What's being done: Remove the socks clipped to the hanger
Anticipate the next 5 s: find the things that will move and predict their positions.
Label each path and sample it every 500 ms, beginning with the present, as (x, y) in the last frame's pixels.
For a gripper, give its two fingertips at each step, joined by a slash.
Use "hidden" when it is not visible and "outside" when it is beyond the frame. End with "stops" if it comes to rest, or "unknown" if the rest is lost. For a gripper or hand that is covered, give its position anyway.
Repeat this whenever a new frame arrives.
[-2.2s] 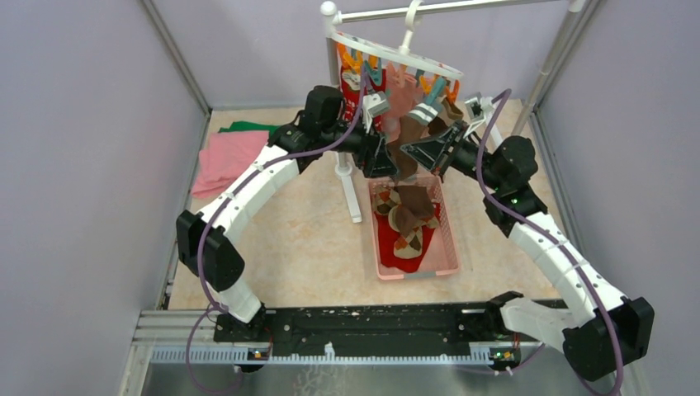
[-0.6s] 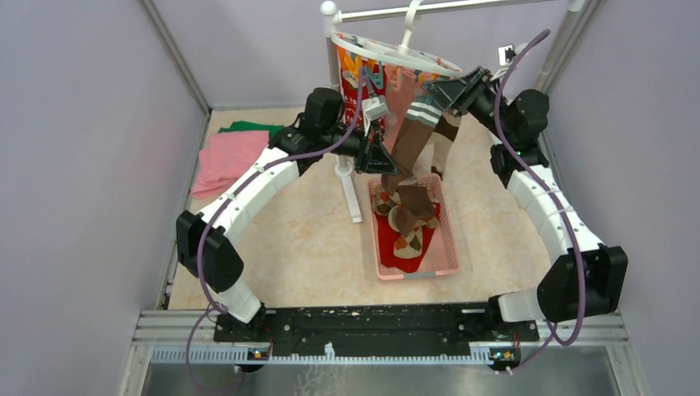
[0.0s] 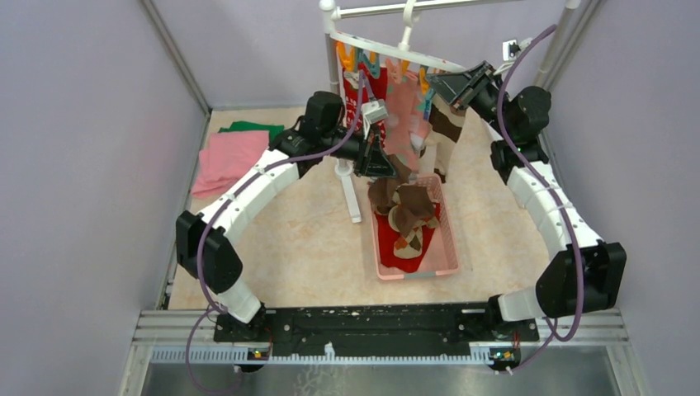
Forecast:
brown sock with striped cuff: (390, 186) (407, 201) (403, 206) stops
brown and cream sock: (444, 138) (445, 133) (445, 132) (461, 122) (488, 124) (451, 143) (406, 148) (406, 141) (406, 138) (407, 142) (406, 151)
robot's left gripper: (398, 174)/(398, 174) (406, 193)/(406, 193) (400, 189)/(407, 208) (392, 186)/(399, 207) (385, 184)/(392, 204) (385, 176)/(391, 196) (390, 171)/(394, 191) (397, 169)/(397, 170) (395, 169)/(395, 169) (393, 178)/(393, 178) (393, 191)/(393, 191)
robot's right gripper: (427, 75)/(429, 76) (428, 98)/(442, 98) (445, 121)/(469, 118) (463, 105)/(463, 105) (516, 103)/(516, 103) (438, 135)/(439, 134) (387, 139)/(387, 139) (383, 137)/(386, 136) (434, 126)/(448, 128) (439, 95)/(452, 98) (457, 89)/(457, 92)

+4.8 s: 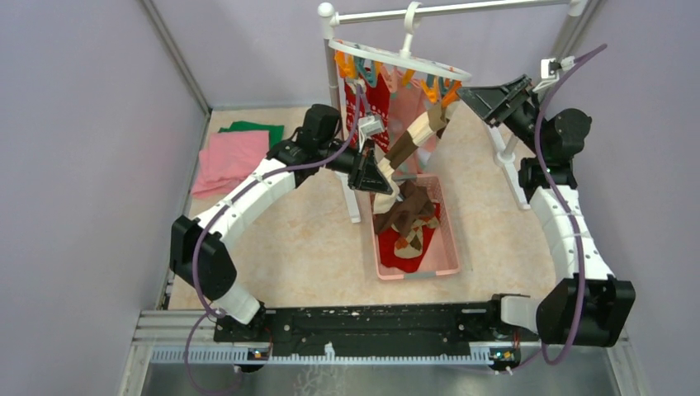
white clip hanger: (400, 66) (399, 66) (401, 63) (403, 61) (405, 61) (409, 63) (414, 65) (421, 58) (416, 59) (406, 59) (403, 59)
brown and cream sock: (406, 150) (406, 153) (410, 177) (414, 201) (421, 223) (430, 241) stops
brown and cream sock: (437, 131) (439, 132) (442, 127) (445, 121) (444, 116) (439, 113) (444, 115) (492, 111) (473, 134) (435, 148) (417, 154)
pink patterned sock: (405, 126) (404, 126) (406, 123) (409, 120) (411, 120) (411, 119) (415, 113) (438, 117) (425, 122) (420, 129) (423, 133)
pink patterned sock: (422, 121) (421, 121) (424, 118) (427, 115) (427, 111) (424, 107) (419, 106) (451, 110) (441, 117) (430, 122) (430, 124)
red patterned sock: (358, 114) (357, 114) (358, 112) (360, 109) (364, 111) (370, 118) (377, 126) (376, 100) (379, 97) (381, 90) (386, 86)
red patterned sock: (378, 114) (377, 114) (378, 111) (379, 108) (381, 109) (385, 113) (392, 115) (396, 96) (395, 105) (394, 98) (397, 91)
robot's left gripper: (392, 190)/(392, 190) (394, 193)/(394, 193) (394, 192)/(394, 192) (411, 201)/(411, 201) (404, 204)/(408, 221) (388, 200)/(392, 218) (387, 196)/(392, 214) (381, 193)/(387, 210) (383, 191)/(385, 207) (388, 186)/(388, 201) (399, 170)/(396, 185)
robot's right gripper: (458, 88)/(462, 93) (456, 87)/(455, 89) (457, 86)/(457, 86) (457, 90)/(463, 93) (457, 110)/(474, 112) (429, 86)/(438, 85) (456, 88)/(456, 88) (517, 77)/(518, 77) (486, 104)/(486, 104) (429, 129)/(429, 129) (400, 133)/(401, 133)

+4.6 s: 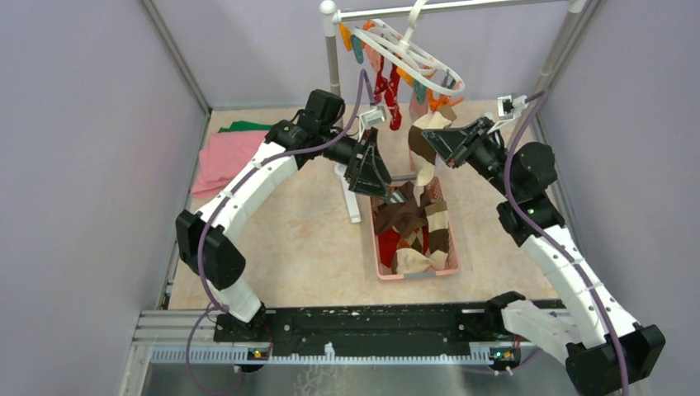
white clip hanger: (404, 59) (403, 59) (403, 58) (402, 58) (402, 58) (402, 58) (402, 56) (406, 55) (416, 53) (425, 54) (427, 55)
brown and cream sock: (425, 150) (414, 156) (403, 162) (400, 165) (398, 166) (397, 167) (398, 167) (397, 167) (396, 167) (394, 201) (407, 218)
red patterned sock: (382, 86) (388, 86) (394, 86) (396, 87) (397, 88) (398, 89) (397, 90) (412, 84) (438, 72) (438, 74) (448, 68)
red patterned sock: (394, 93) (399, 90) (403, 86) (405, 86) (405, 86) (406, 86) (405, 87) (421, 81) (450, 69) (452, 68) (462, 66)
robot's left gripper: (392, 182)/(391, 196) (400, 169)/(397, 185) (389, 166)/(388, 179) (383, 155)/(383, 171) (391, 158)/(390, 167) (390, 164)/(390, 164) (389, 170)/(389, 170) (389, 171)/(389, 171) (389, 171)/(389, 171) (392, 182)/(392, 182) (416, 198)/(417, 204)
robot's right gripper: (423, 130)/(423, 130) (398, 135)/(398, 134) (398, 139)/(398, 138) (395, 140)/(395, 140) (391, 142)/(392, 142) (410, 129)/(415, 129) (420, 113)/(420, 115) (421, 99)/(420, 100) stops

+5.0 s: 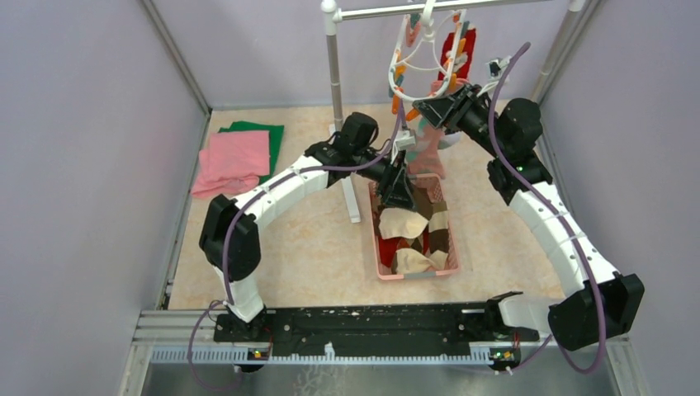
brown and cream sock: (408, 219) (409, 228) stops
pink patterned sock: (428, 133) (425, 131) (433, 130) (434, 129) (447, 141) (420, 149) (412, 150) (408, 158) (398, 167) (392, 177) (390, 175)
pink patterned sock: (443, 123) (441, 125) (448, 128) (454, 125) (466, 140) (445, 129) (450, 123) (435, 126) (432, 136) (427, 137) (425, 138)
red patterned sock: (448, 68) (413, 79) (393, 90) (395, 88) (415, 102) (424, 89) (422, 87) (428, 84) (437, 80) (439, 85) (441, 88)
red patterned sock: (463, 66) (427, 83) (410, 95) (409, 92) (426, 107) (433, 89) (432, 86) (438, 81) (449, 79) (450, 84) (451, 87)
robot's left gripper: (416, 197)/(417, 209) (391, 191)/(395, 208) (390, 185)/(394, 202) (387, 179)/(390, 196) (389, 173)/(392, 189) (398, 155)/(401, 179) (398, 154)/(404, 168) (398, 171)/(398, 171) (387, 177)/(387, 177) (382, 184)/(382, 184) (380, 182)/(380, 182)
robot's right gripper: (416, 101)/(421, 102) (427, 128)/(446, 128) (431, 123)/(454, 121) (456, 122)/(457, 122) (439, 135)/(440, 135) (400, 144)/(400, 144) (396, 144)/(398, 144) (437, 126)/(454, 128) (436, 112)/(440, 108) (430, 101)/(428, 96) (419, 99)/(417, 94)

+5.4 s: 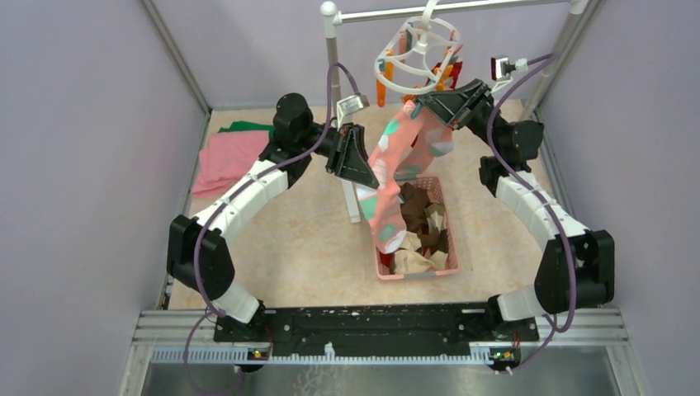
white clip hanger: (418, 56) (417, 55) (416, 54) (417, 55) (416, 56) (415, 57) (412, 59) (408, 57) (406, 56) (403, 57) (400, 58)
pink patterned sock: (390, 175) (401, 166) (404, 188) (403, 206) stops
pink patterned sock: (431, 137) (430, 134) (428, 132) (426, 133) (423, 138) (419, 144) (406, 150) (385, 154) (388, 153) (386, 156) (384, 158)
red patterned sock: (442, 88) (437, 86) (436, 84) (432, 88) (432, 93) (440, 98) (438, 104) (436, 101) (433, 101) (428, 108) (422, 114)
red patterned sock: (452, 85) (447, 84) (447, 82) (446, 83) (446, 87) (449, 94) (446, 100) (444, 99) (444, 100) (440, 106) (436, 112)
robot's left gripper: (380, 184)/(380, 184) (392, 180)/(392, 180) (395, 200)/(398, 209) (396, 201)/(401, 224) (390, 186)/(394, 208) (382, 173)/(386, 193) (385, 154)/(389, 176) (382, 146)/(390, 169) (391, 167)/(391, 167) (385, 174)/(385, 174) (385, 174)/(385, 174)
robot's right gripper: (417, 94)/(417, 94) (425, 89)/(426, 89) (426, 92)/(427, 92) (426, 111)/(443, 110) (432, 123)/(450, 120) (443, 116)/(443, 116) (399, 147)/(400, 147) (381, 139)/(382, 139) (411, 130)/(417, 129) (411, 104)/(416, 102) (399, 90)/(401, 86)

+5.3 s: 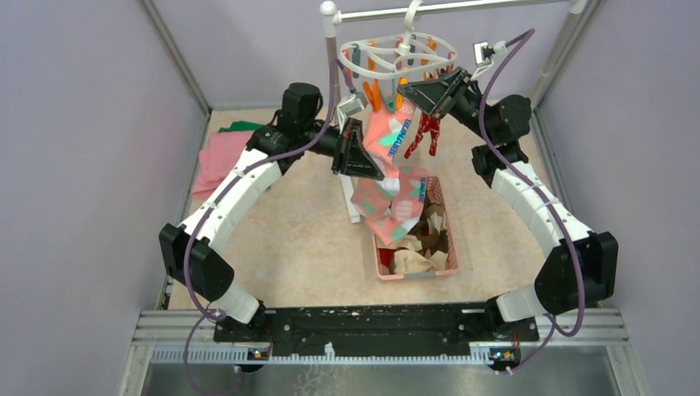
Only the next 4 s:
pink patterned sock: (383, 160) (395, 180) (412, 188) (434, 171) (411, 211) stops
red patterned sock: (434, 115) (434, 109) (435, 105) (441, 106) (441, 109) (441, 104) (430, 101) (431, 92) (418, 88)
robot's left gripper: (384, 175)/(384, 175) (384, 193)/(384, 193) (418, 207)/(418, 207) (432, 196)/(432, 196) (401, 230)/(401, 230) (391, 226)/(399, 245) (388, 228)/(390, 250) (386, 216)/(386, 237) (383, 209)/(383, 229)
robot's right gripper: (398, 86)/(399, 85) (400, 83)/(401, 83) (404, 86)/(405, 86) (405, 88)/(405, 88) (406, 88)/(407, 88) (406, 102)/(416, 102) (425, 122)/(446, 120) (423, 111)/(427, 110) (424, 103)/(438, 101)

